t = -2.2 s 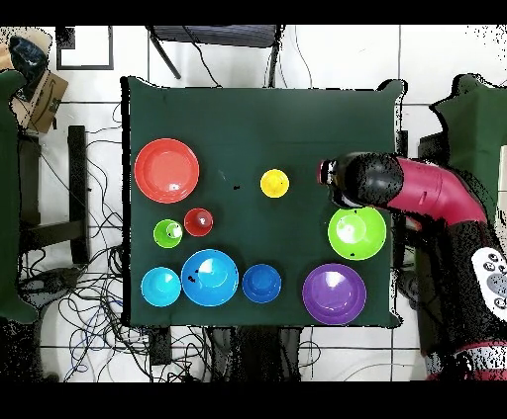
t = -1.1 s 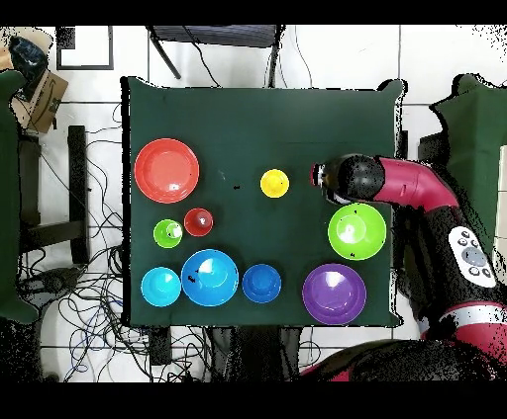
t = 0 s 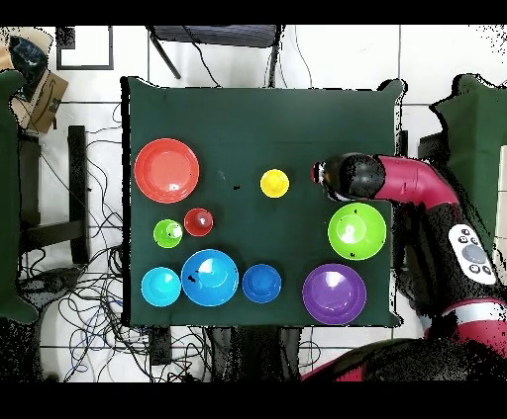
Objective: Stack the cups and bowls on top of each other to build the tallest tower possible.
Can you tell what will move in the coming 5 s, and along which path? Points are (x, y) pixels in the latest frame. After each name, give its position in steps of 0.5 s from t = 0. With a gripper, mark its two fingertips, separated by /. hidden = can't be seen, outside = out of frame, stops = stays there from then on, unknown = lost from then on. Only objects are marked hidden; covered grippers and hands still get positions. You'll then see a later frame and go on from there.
large green bowl: (357, 231) (357, 231) (357, 231) (357, 231) (357, 231) (357, 231) (357, 231) (357, 231) (358, 236) (358, 242) (358, 242)
gripper: (319, 169)/(334, 168) (334, 164)/(350, 164) (343, 165)/(359, 165) (338, 170)/(354, 170) (329, 180)/(345, 179) (329, 187)/(344, 186) (332, 194)/(347, 193) (331, 197)/(345, 196) (328, 196)/(343, 195) (336, 191)/(336, 191) (335, 190)/(335, 190)

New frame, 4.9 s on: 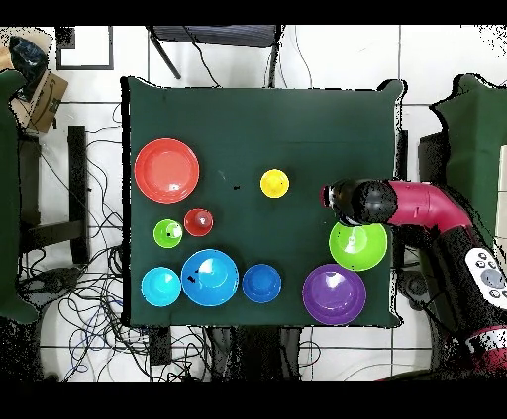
green cup: hidden (351, 191) (352, 191) (342, 188) (324, 183) (306, 177) (298, 182) (298, 191) (296, 196) (287, 195) (282, 196)
gripper: (335, 190)/(335, 190) (337, 189)/(337, 189) (337, 189)/(337, 189) (332, 189)/(332, 189) (310, 183)/(310, 183) (289, 174)/(289, 174) (284, 179)/(284, 179) (283, 190)/(283, 190) (284, 194)/(284, 194) (274, 194)/(274, 194) (269, 194)/(269, 194)

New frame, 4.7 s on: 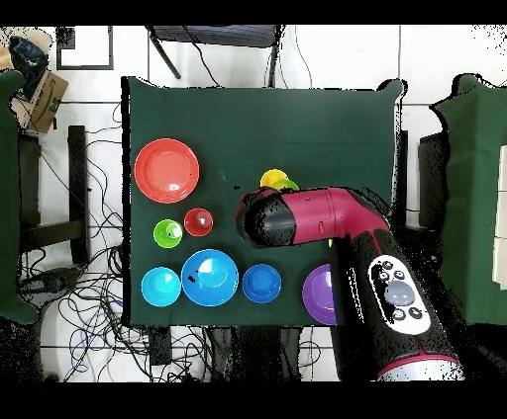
yellow cup: (274, 183) (274, 183) (276, 187) (275, 191) (276, 189) (279, 185) (280, 186) (280, 189) (280, 192) (281, 190) (283, 187)
gripper: (271, 194)/(271, 194) (268, 195)/(268, 195) (264, 193)/(264, 193) (261, 197)/(261, 197) (260, 195)/(260, 195) (267, 187)/(267, 187) (272, 188)/(272, 188) (271, 195)/(271, 195) (268, 195)/(268, 195) (269, 194)/(269, 194) (272, 187)/(272, 187)

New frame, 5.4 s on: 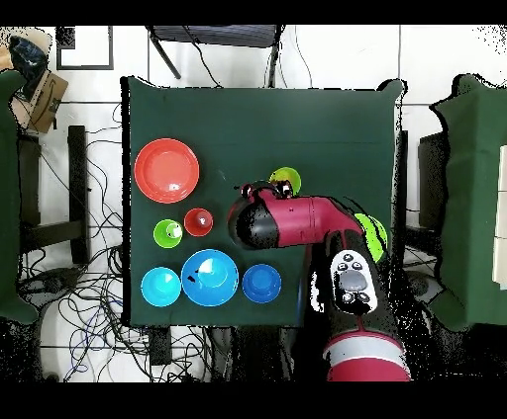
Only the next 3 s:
green cup: (286, 183) (282, 186) (282, 187) (283, 185) (287, 180) (291, 171) (291, 169)
gripper: (272, 180)/(272, 180) (269, 184)/(269, 184) (268, 187)/(268, 187) (269, 185)/(269, 185) (273, 177)/(273, 177) (277, 167)/(277, 167) (278, 165)/(278, 165)

